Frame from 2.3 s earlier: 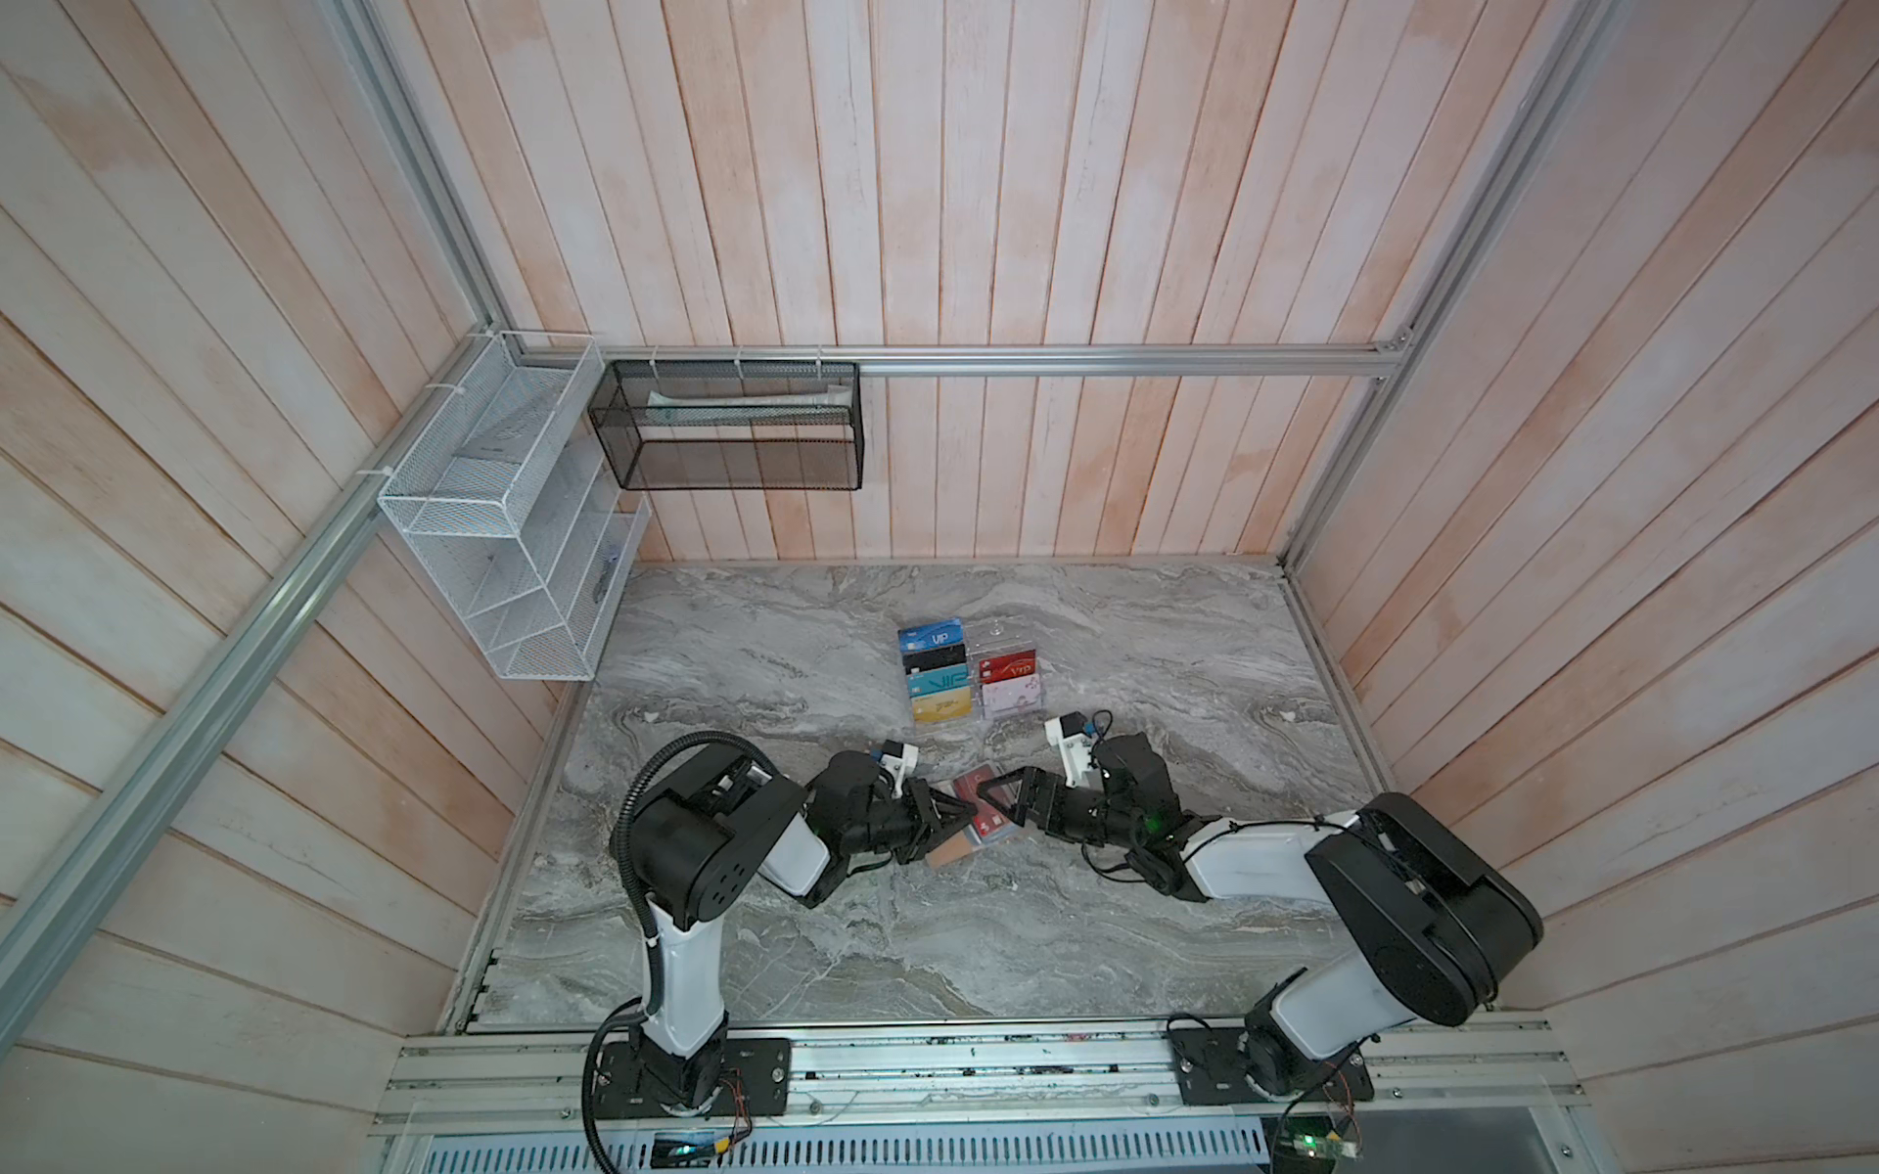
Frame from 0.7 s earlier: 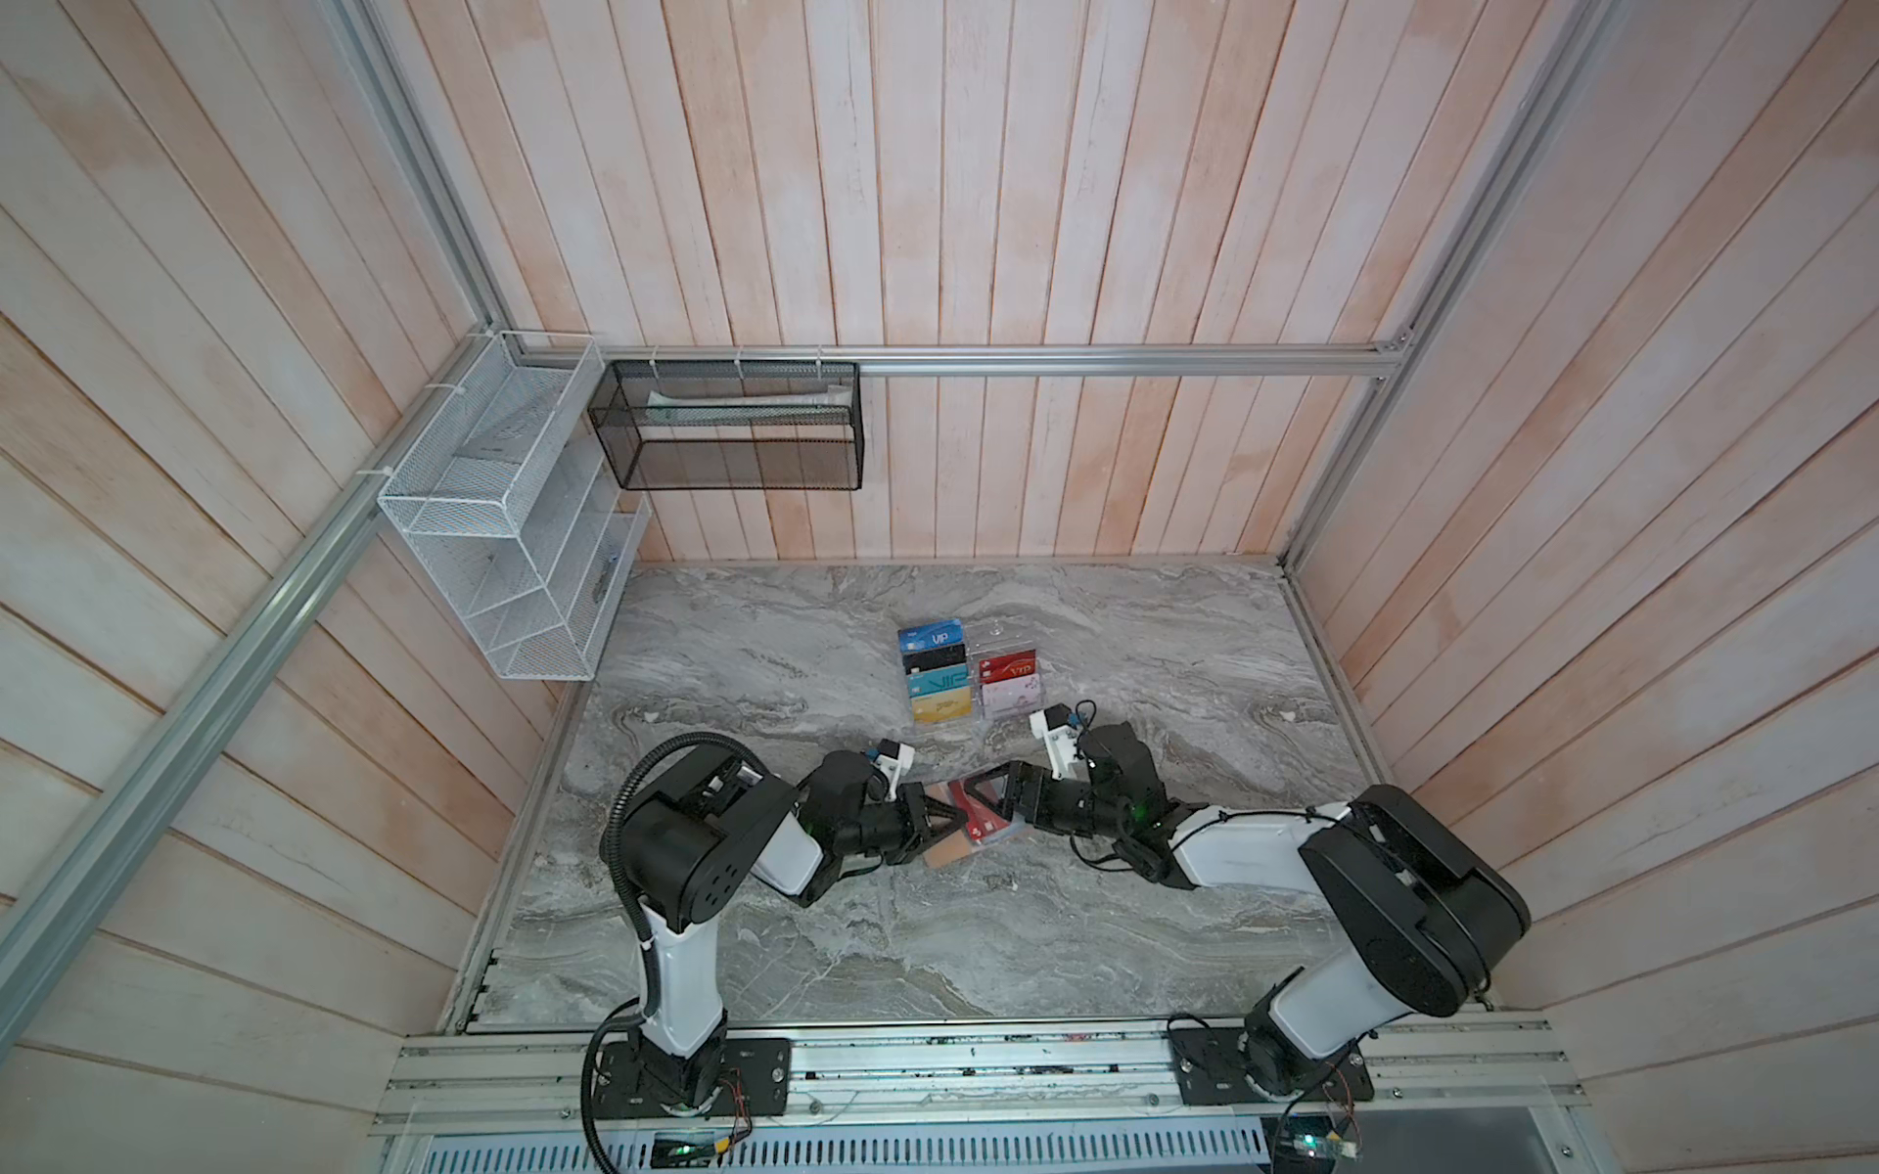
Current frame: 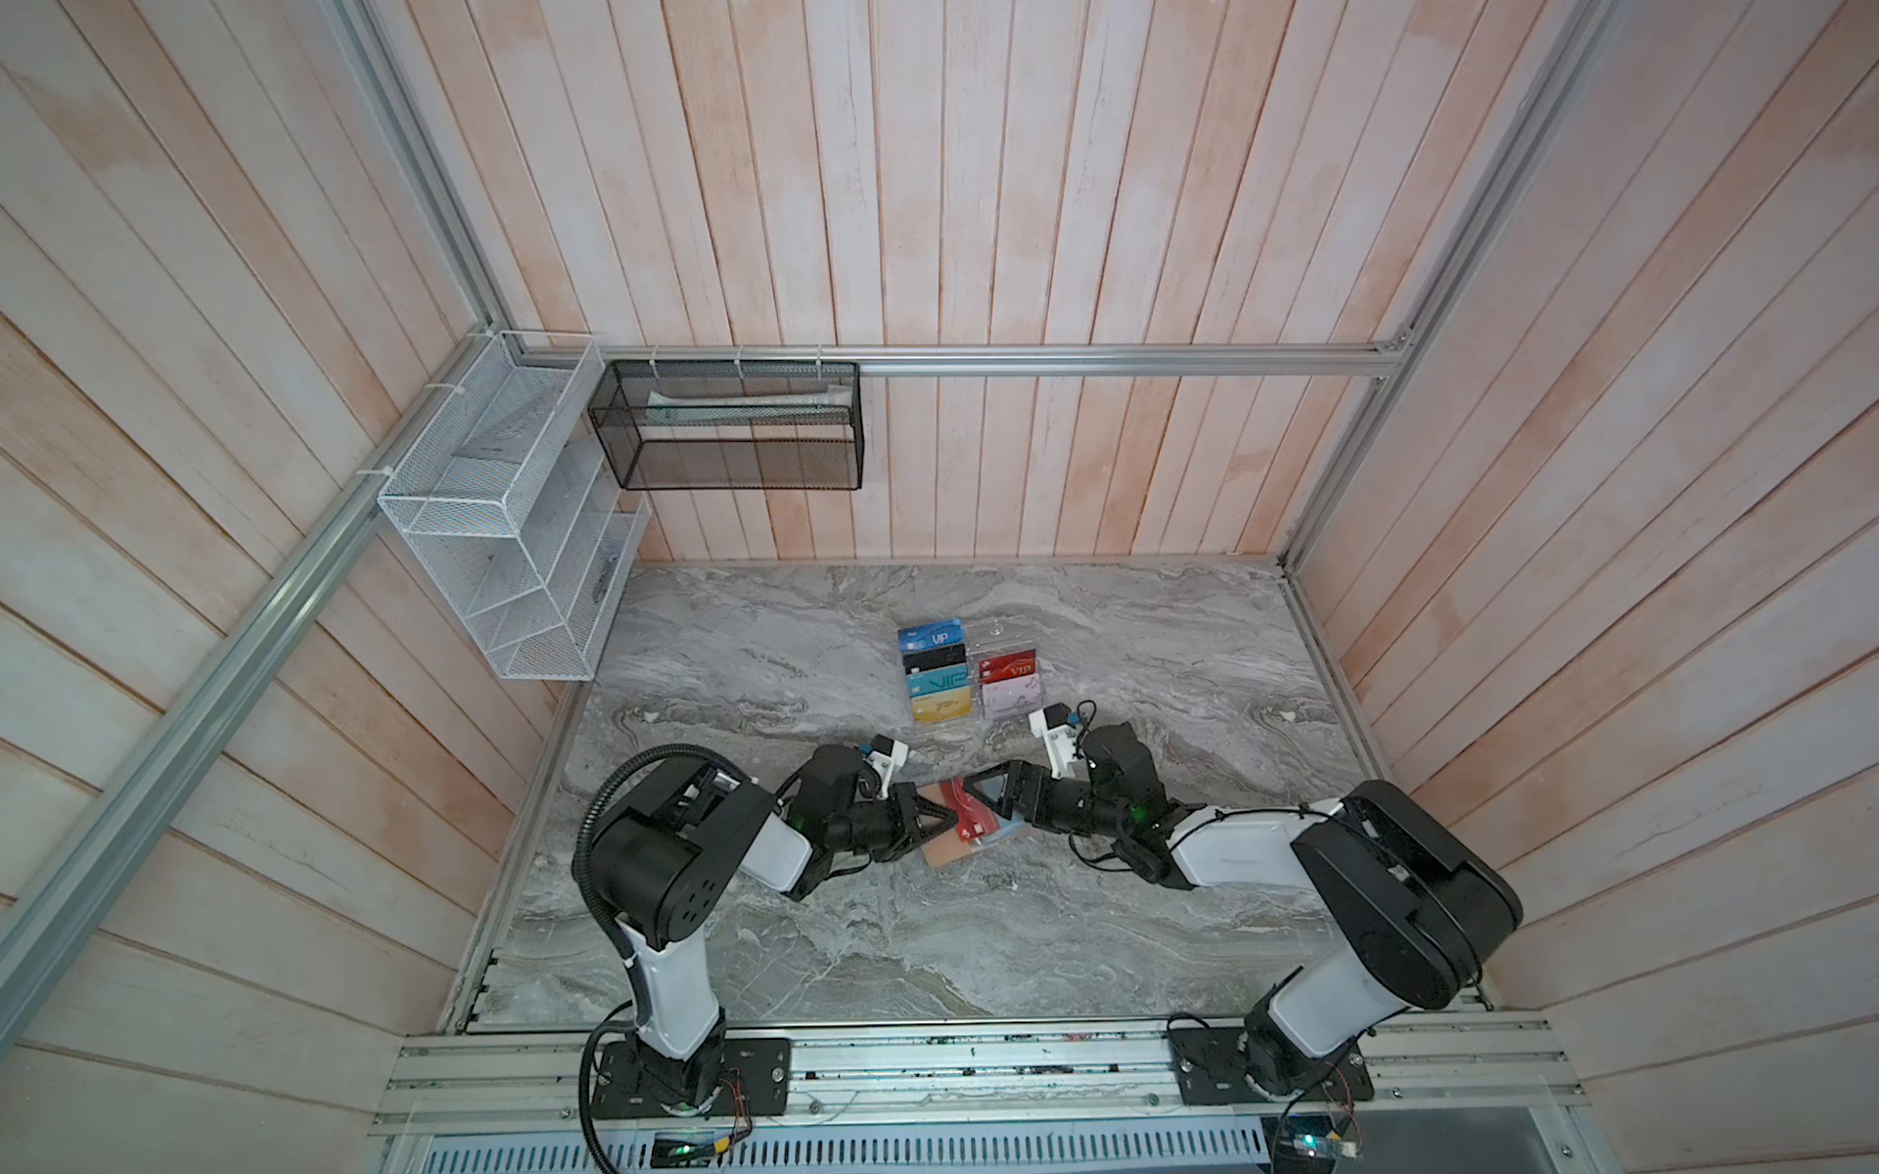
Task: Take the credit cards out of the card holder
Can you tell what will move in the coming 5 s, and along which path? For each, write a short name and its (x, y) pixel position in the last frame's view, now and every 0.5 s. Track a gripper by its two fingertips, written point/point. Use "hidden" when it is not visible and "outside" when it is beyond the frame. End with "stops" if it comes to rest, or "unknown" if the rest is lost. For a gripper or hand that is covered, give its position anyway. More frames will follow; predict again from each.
red credit card: (969, 810) (959, 814) (949, 813) (937, 796) (937, 741) (945, 696) hidden hidden hidden hidden hidden
robot's left gripper: (956, 820)/(957, 819) (947, 828)/(947, 828) (936, 821)/(937, 821) (925, 814)/(926, 814) (923, 750)/(924, 750) (948, 691)/(948, 692) (969, 658)/(970, 659) (987, 657)/(987, 658) stops
robot's right gripper: (966, 783)/(1002, 795) (971, 781)/(1005, 794) (978, 774)/(1011, 787) (992, 761)/(1024, 773) (1026, 739)/(1058, 752) (1051, 732)/(1091, 746) (1085, 720)/(1127, 739) (1090, 701)/(1137, 718) stops

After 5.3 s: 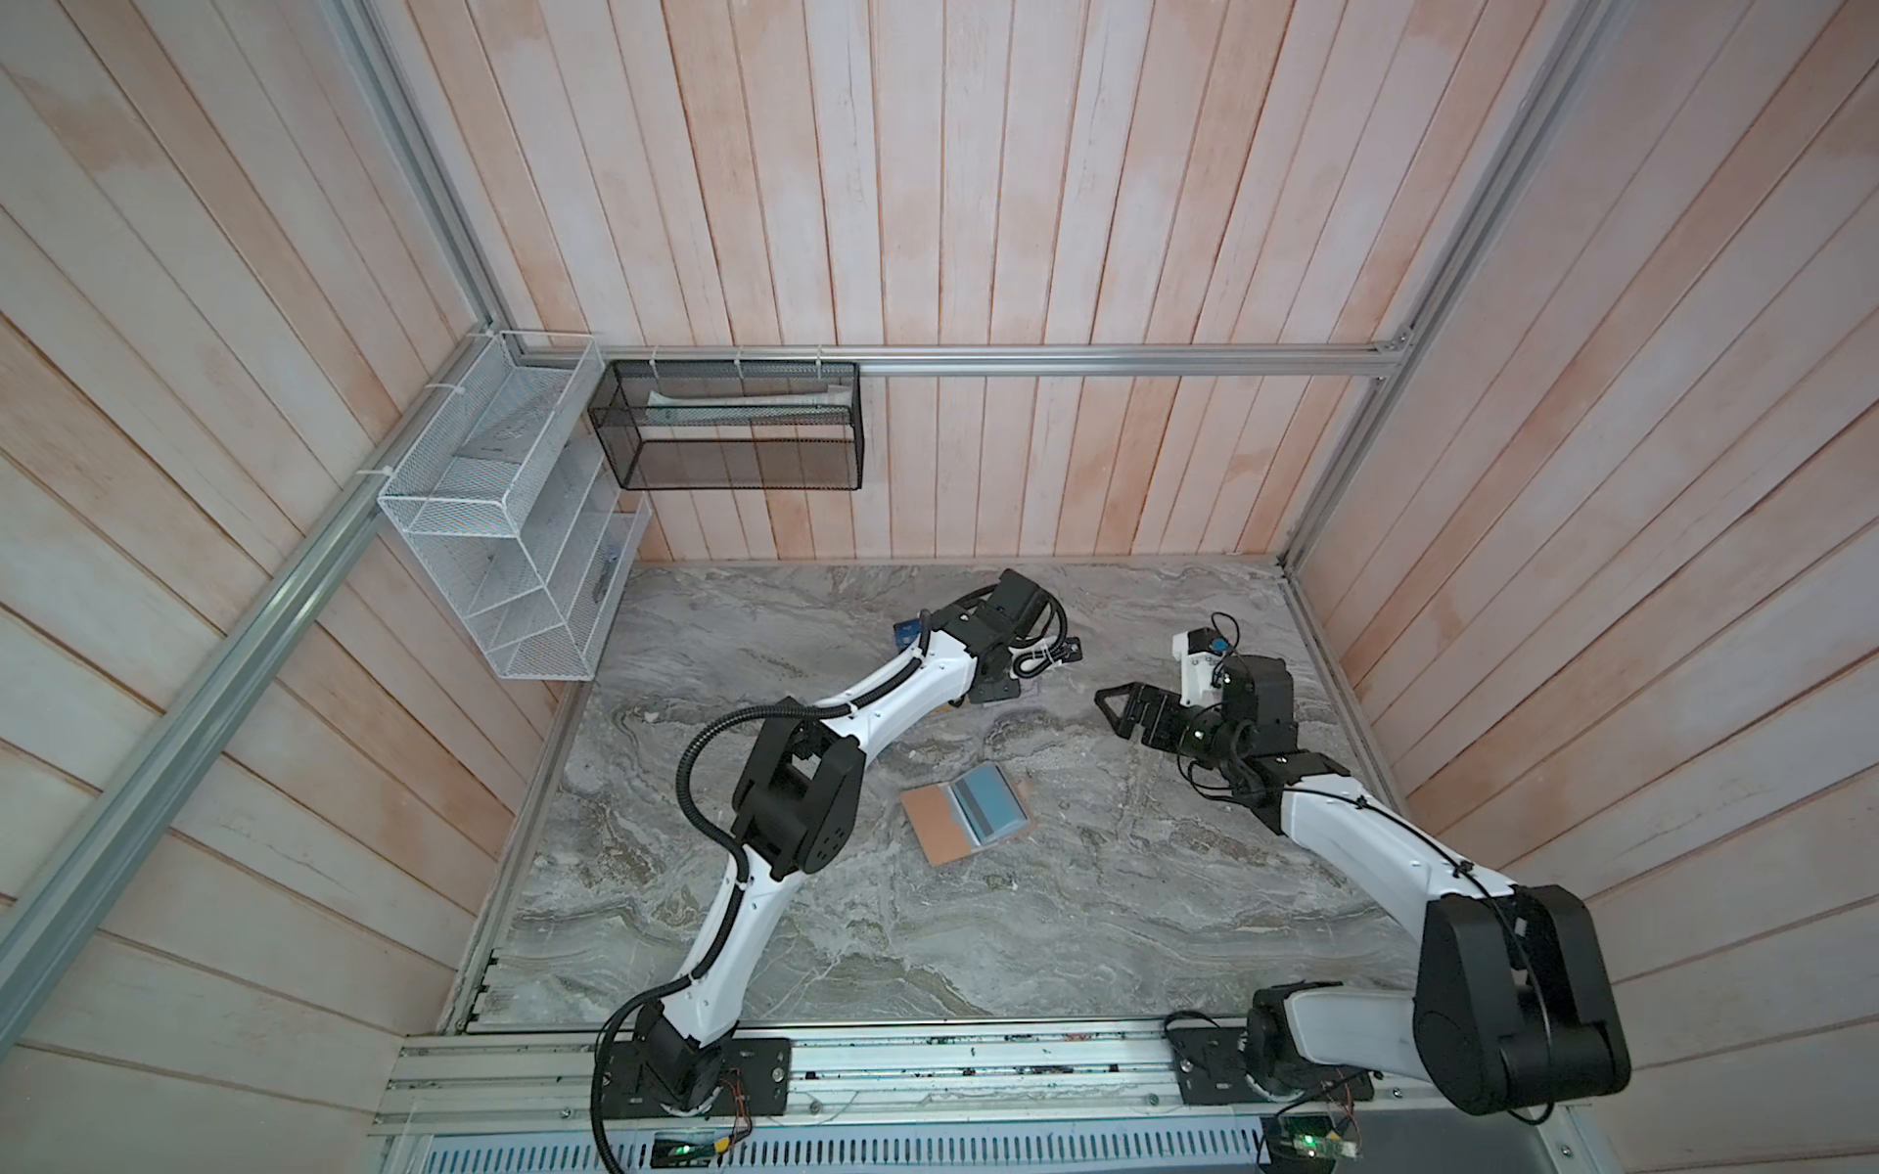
clear acrylic card stand: (969, 669) (969, 669) (969, 669) (969, 665) (969, 664) (969, 667) (963, 682) (952, 703) (946, 708) stops
robot's left gripper: (995, 665)/(995, 666) (1002, 650)/(1002, 650) (998, 647)/(998, 648) (1010, 640)/(1010, 641) (943, 597)/(944, 597) (932, 646)/(932, 647) (921, 624)/(922, 625) (924, 630)/(924, 631) (949, 672)/(949, 673) (971, 699)/(971, 700) (969, 704)/(969, 705)
robot's right gripper: (1099, 696)/(1148, 710) (1098, 698)/(1146, 712) (1096, 696)/(1143, 709) (1106, 690)/(1152, 708) (1049, 620)/(1093, 630) (980, 585)/(1024, 584) (956, 609)/(997, 607) (940, 651)/(982, 647) (1034, 595)/(1075, 604) (1080, 698)/(1127, 702) (1074, 757)/(1123, 760)

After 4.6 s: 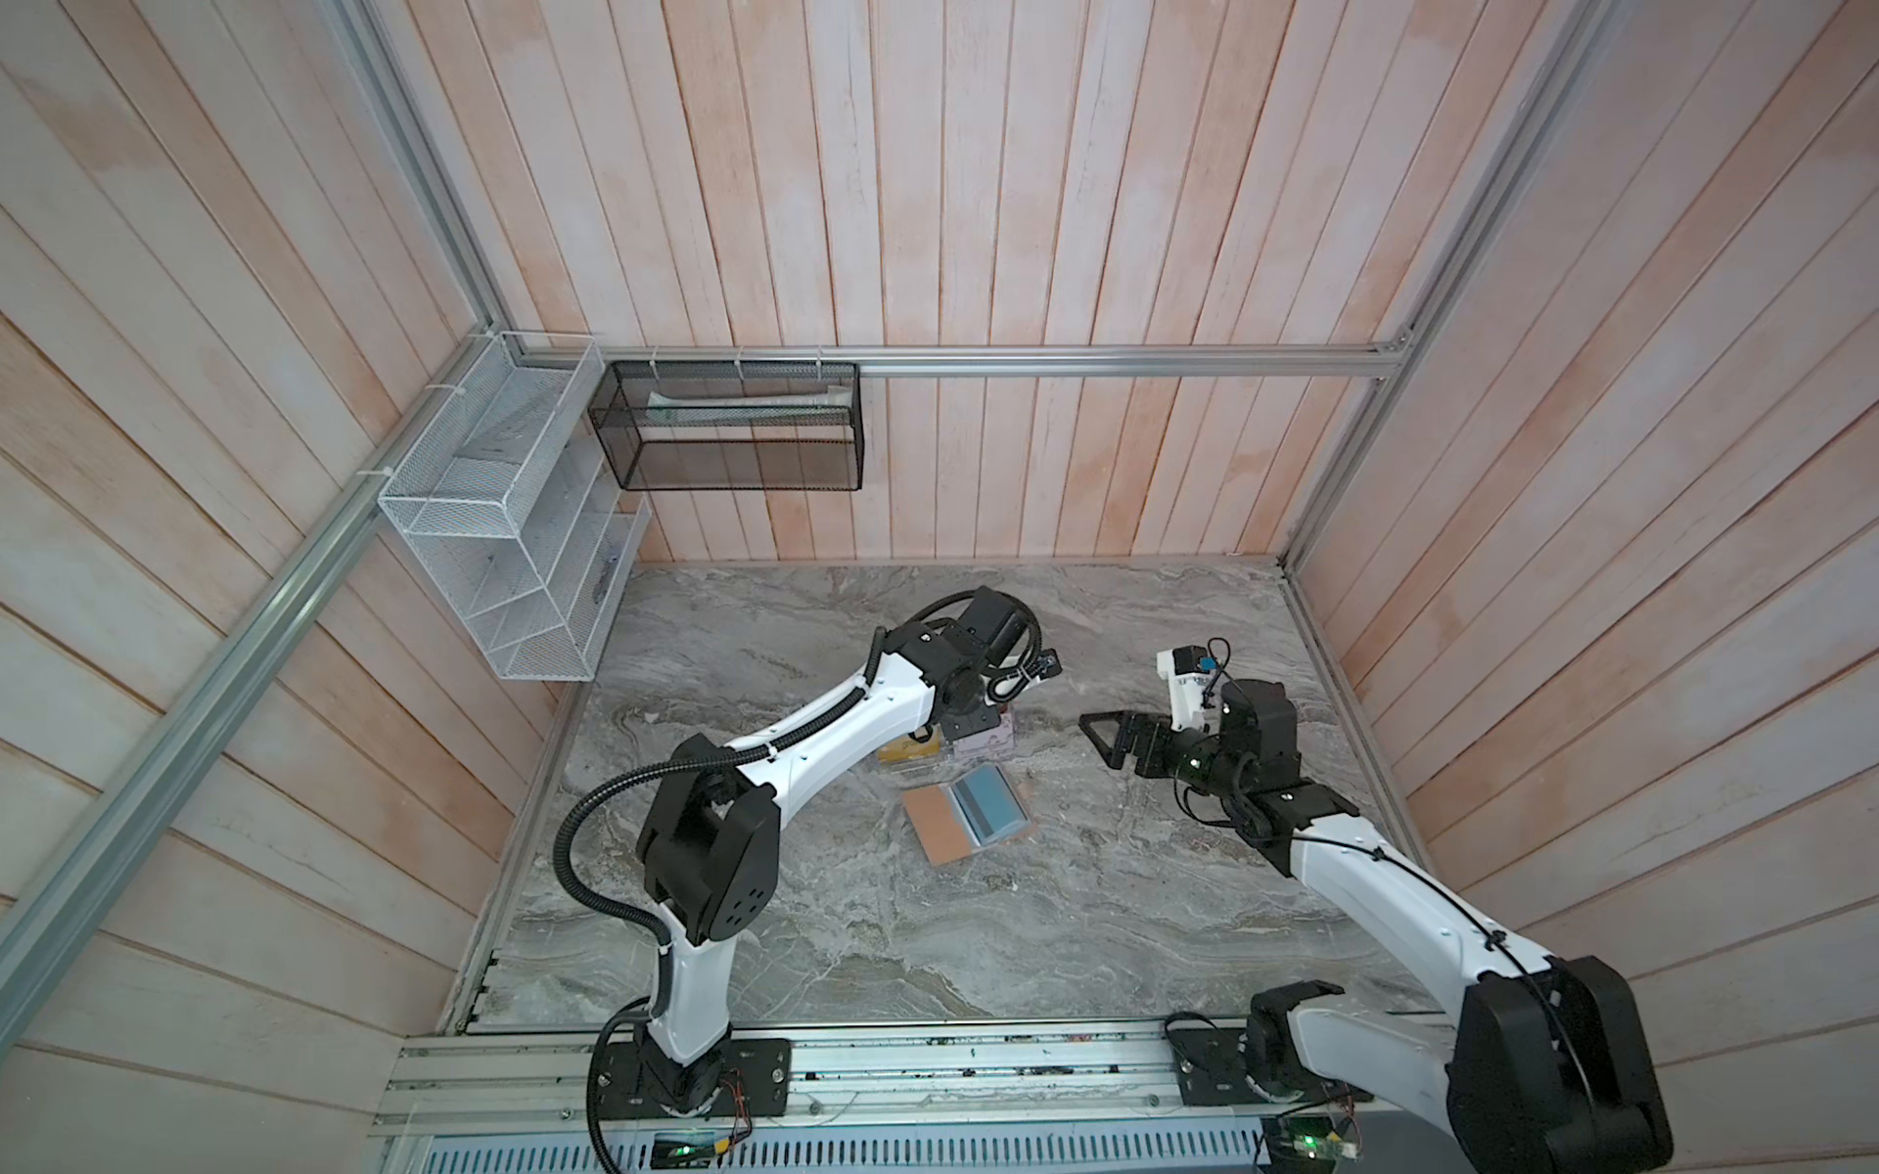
robot's right gripper: (1083, 719)/(1131, 722) (1073, 763)/(1121, 766) (1073, 759)/(1121, 761) stops

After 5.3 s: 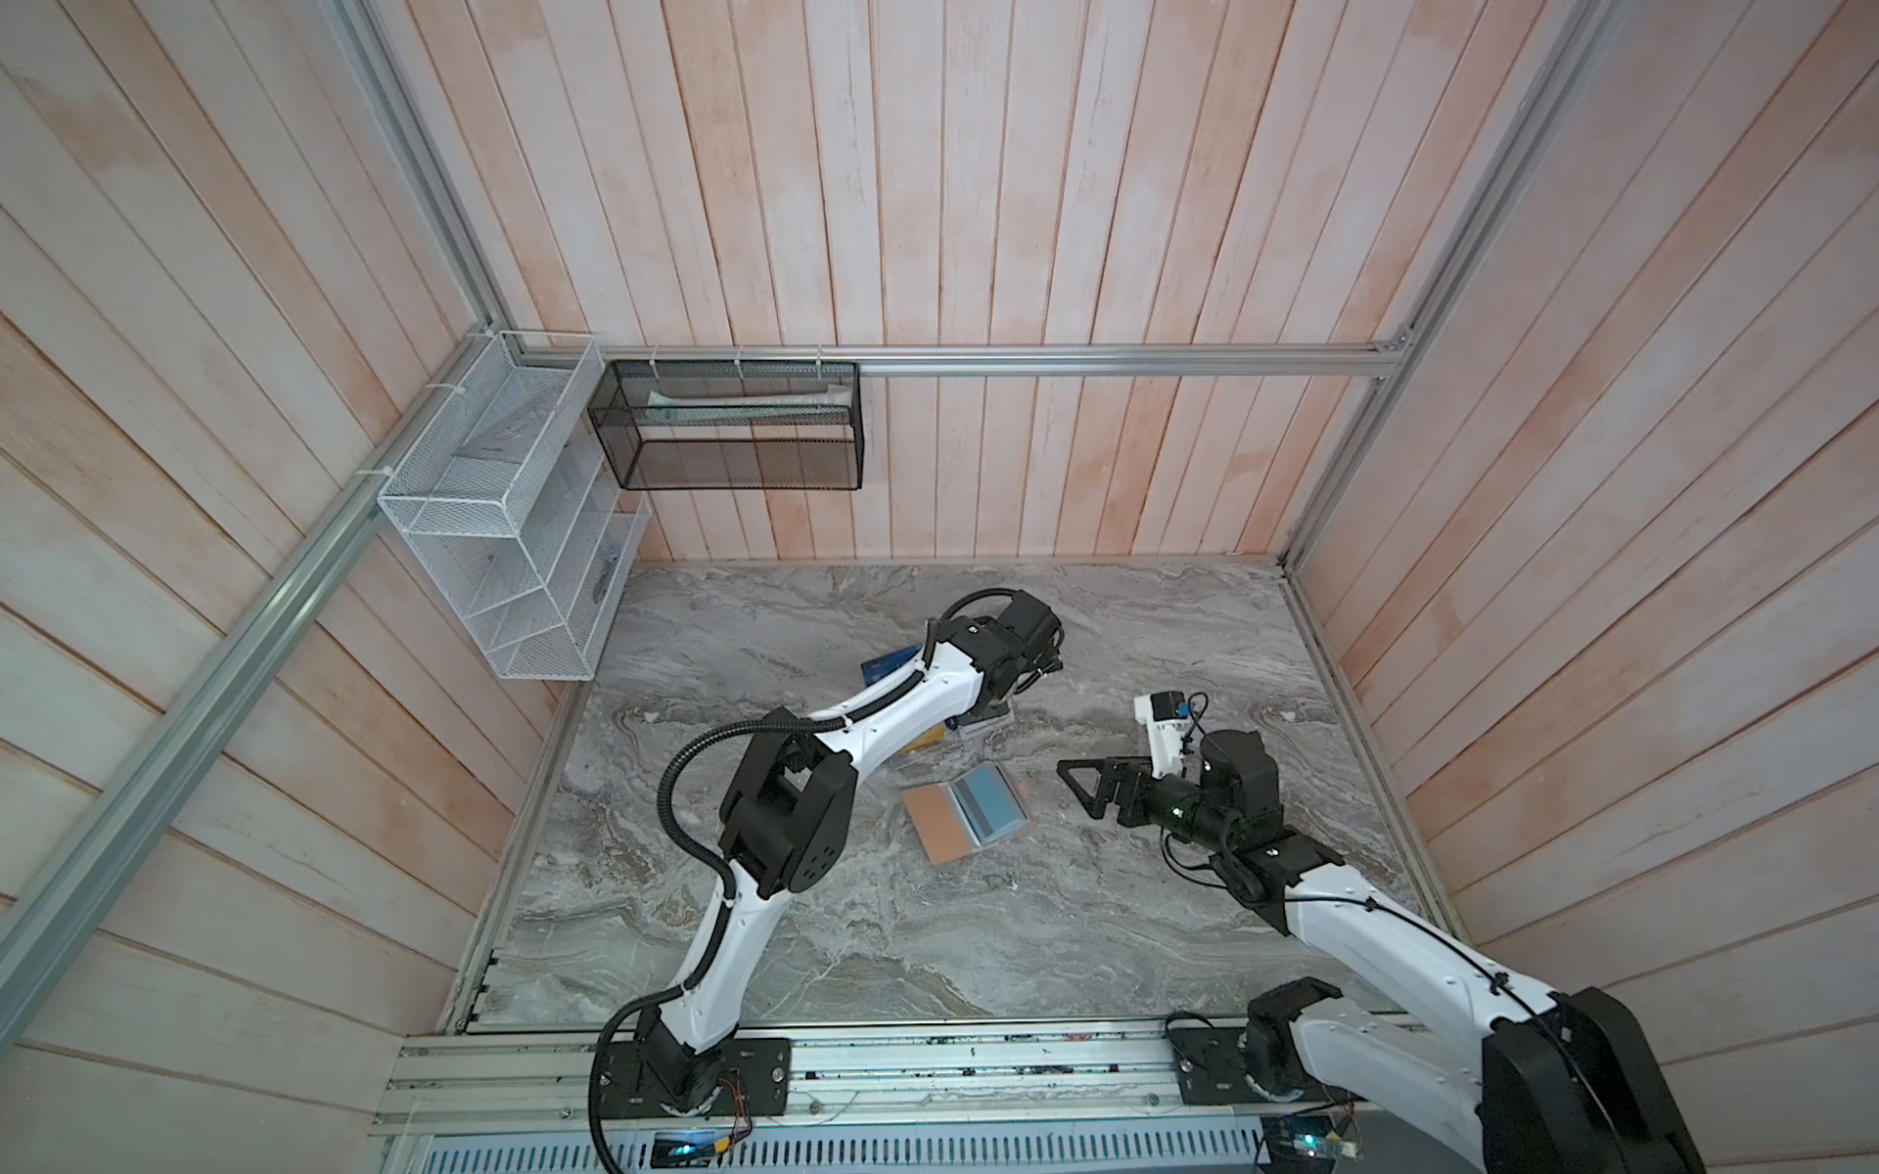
clear acrylic card stand: (939, 701) (939, 701) (939, 701) (939, 701) (939, 701) (939, 701) (939, 701) (939, 701) (937, 699) (934, 691) (938, 662)
robot's left gripper: (962, 681)/(962, 682) (962, 662)/(963, 663) (838, 556)/(916, 588) (803, 681)/(852, 656) (836, 676)/(868, 644) (843, 678)/(873, 648) (850, 675)/(879, 645) (855, 673)/(883, 643) (860, 664)/(887, 635) (865, 664)/(891, 635) (851, 660)/(876, 630)
robot's right gripper: (1062, 765)/(1106, 763) (1058, 769)/(1102, 767) (1039, 709)/(1090, 702) (995, 703)/(1037, 673) (979, 706)/(1014, 670) (986, 706)/(1017, 671) (979, 690)/(1001, 661) (978, 689)/(993, 668) (978, 691)/(987, 678) stops

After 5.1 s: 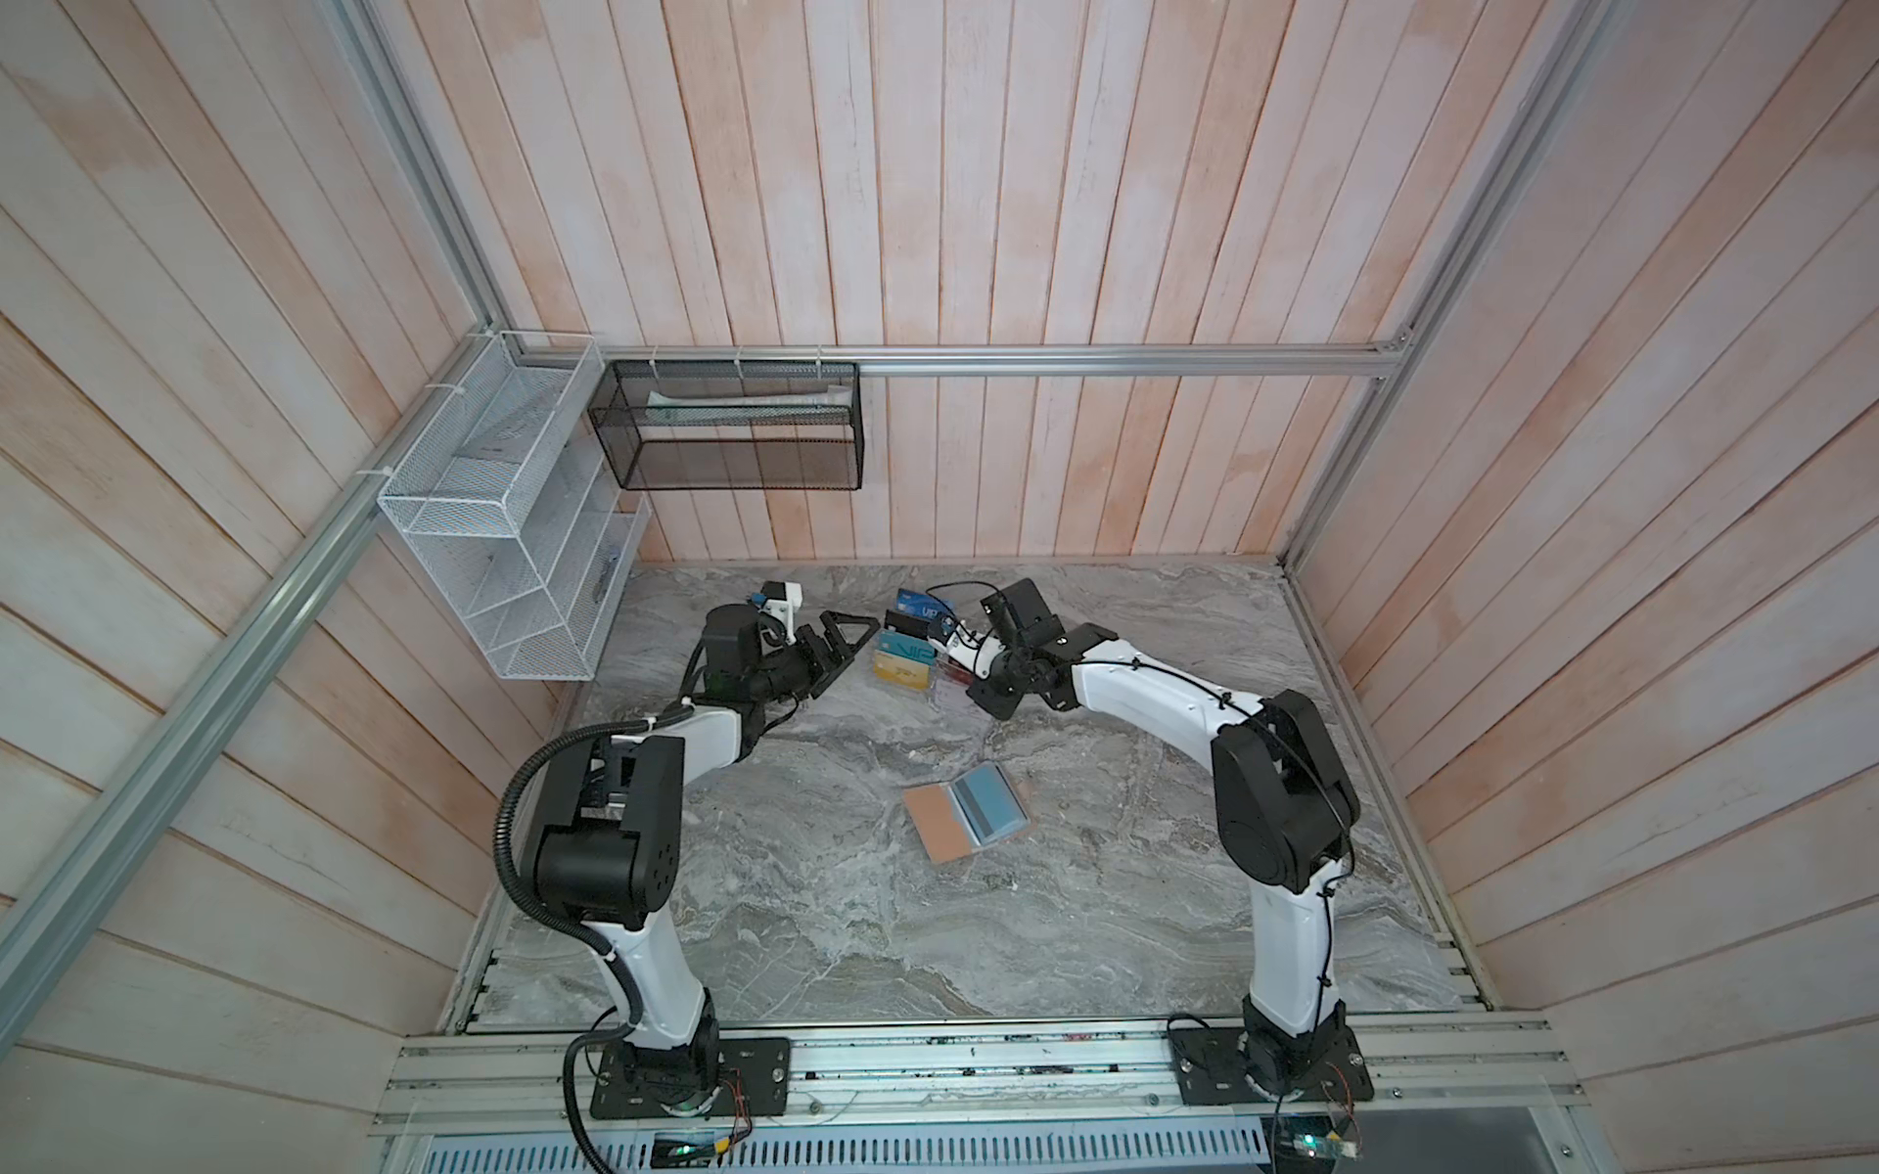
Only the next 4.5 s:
robot's right gripper: (974, 683)/(975, 681) (983, 658)/(985, 656) (978, 657)/(979, 655) (985, 663)/(986, 661) (986, 671)/(987, 670) (991, 672)/(993, 668) (993, 672)/(1000, 662) stops

